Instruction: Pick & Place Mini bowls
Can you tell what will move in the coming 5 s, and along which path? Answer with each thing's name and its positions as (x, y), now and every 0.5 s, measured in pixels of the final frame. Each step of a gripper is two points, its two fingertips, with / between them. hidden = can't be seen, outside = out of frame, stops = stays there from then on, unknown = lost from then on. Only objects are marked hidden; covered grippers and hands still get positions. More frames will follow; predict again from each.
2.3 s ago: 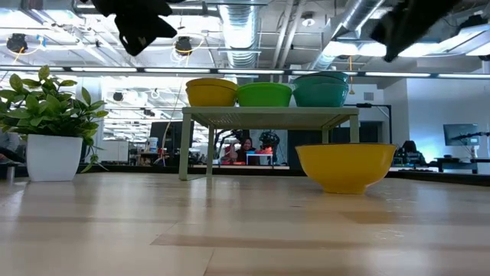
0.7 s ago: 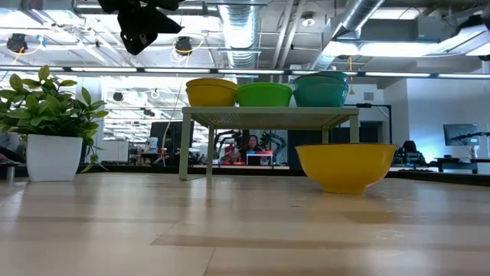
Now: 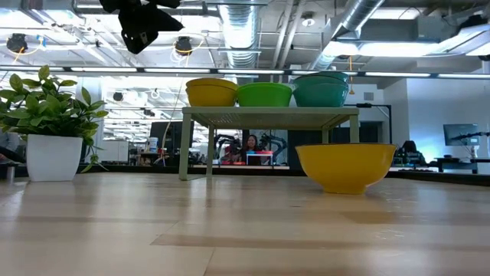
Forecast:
green plastic bowl: hidden hidden hidden (487, 25) (452, 43) (412, 59) (380, 27) (305, 32) (275, 11) (266, 23) (257, 36)
robot's left gripper: (179, 26)/(176, 6) (179, 26)/(176, 6) (180, 25)/(177, 5) (182, 22)/(178, 2) (183, 19)/outside (184, 18)/outside (185, 16)/outside (186, 15)/outside (188, 11)/outside outside outside
robot's right gripper: outside outside outside outside (416, 73)/(415, 74) (383, 79)/(383, 80) (354, 48)/(354, 48) (299, 50)/(299, 50) (271, 22)/(271, 22) (268, 35)/(268, 35) (268, 37)/(268, 37)

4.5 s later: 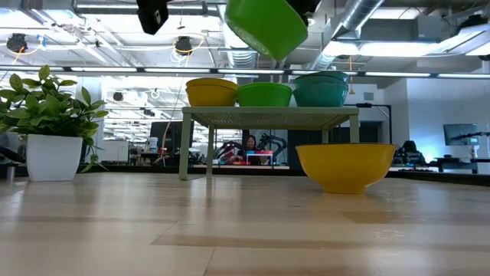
green plastic bowl: (266, 23) (257, 36) (270, 62) (266, 79) (265, 86) (265, 87) (263, 87) (263, 82) (266, 73) (268, 80) (266, 88)
robot's right gripper: (268, 35)/(268, 35) (268, 37)/(268, 37) (283, 60)/(283, 60) (279, 76)/(279, 76) (272, 78)/(274, 79) (273, 71)/(274, 73) (268, 85)/(270, 85) (268, 86)/(268, 86) (275, 74)/(275, 74) (273, 83)/(273, 83) (270, 79)/(272, 81)

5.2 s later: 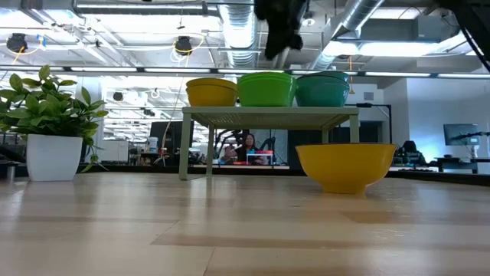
yellow plastic bowl: (345, 167) (345, 167) (345, 167) (345, 167) (345, 167) (342, 167) (337, 167) (331, 167) (330, 166) (329, 166) (322, 151)
robot's left gripper: outside outside (162, 1)/outside (212, 48)/(201, 36) (215, 42)/(205, 30) stops
robot's right gripper: (267, 59)/(268, 62) (291, 6)/(289, 12) (342, 19)/(335, 28) (368, 97)/(363, 102) (370, 124)/(370, 127) (369, 157)/(373, 161) (358, 139)/(362, 143) (361, 154)/(366, 158) (348, 137)/(353, 143) (349, 156)/(354, 161) (347, 161)/(348, 163)

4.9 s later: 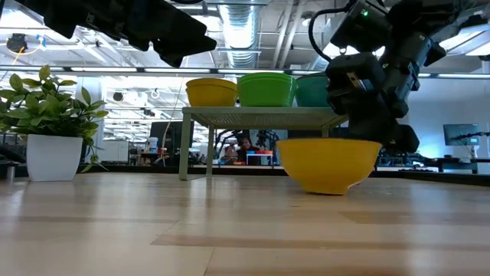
yellow plastic bowl: (328, 165) (294, 98) (284, 101) (260, 95) (236, 89) (228, 94) (197, 29) (200, 48) (204, 67) (205, 75) (205, 76)
robot's left gripper: (214, 43)/(203, 29) (220, 14)/(207, 2) (230, 42)/(220, 40) (232, 84)/(222, 90) (223, 96)/(221, 97) (214, 98)/(213, 98) (193, 21)/(192, 21) (202, 23)/(202, 23) (214, 53)/(214, 53) (208, 69)/(208, 69) (208, 70)/(208, 70)
robot's right gripper: (346, 158)/(349, 162) (311, 116)/(311, 117) (304, 103)/(305, 103) (272, 91)/(273, 92) (262, 83)/(268, 88) (248, 43)/(256, 55) outside (394, 9)/(381, 24) (381, 5)/(366, 19) (360, 68)/(352, 77) (352, 68)/(345, 77)

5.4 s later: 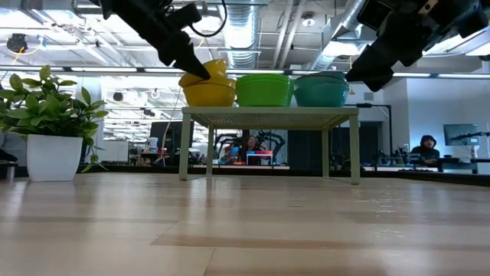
yellow plastic bowl: (204, 77) (208, 79) (210, 81) (210, 85) stops
robot's left gripper: (208, 75)/(208, 76) (210, 79)/(211, 80) (209, 75)/(211, 78) (210, 59)/(212, 65) (190, 8)/outside (140, 28)/(137, 14) (118, 39)/(114, 24) (120, 34)/(107, 18) (122, 43)/(109, 27) (122, 41)/(110, 23) (122, 40)/(110, 22)
robot's right gripper: (353, 67)/(346, 77) (353, 67)/(346, 77) (353, 67)/(346, 77) (353, 67)/(346, 77) (352, 68)/(345, 78) (359, 8)/(350, 20) (395, 12)/(385, 23) (409, 23)/(397, 33) (407, 29)/(395, 38) (403, 35)/(391, 45) (402, 50)/(391, 60)

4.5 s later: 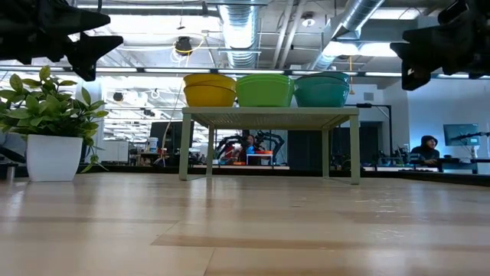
robot's right gripper: (403, 35)/(391, 45) (402, 50)/(391, 60) (402, 54)/(391, 64) stops

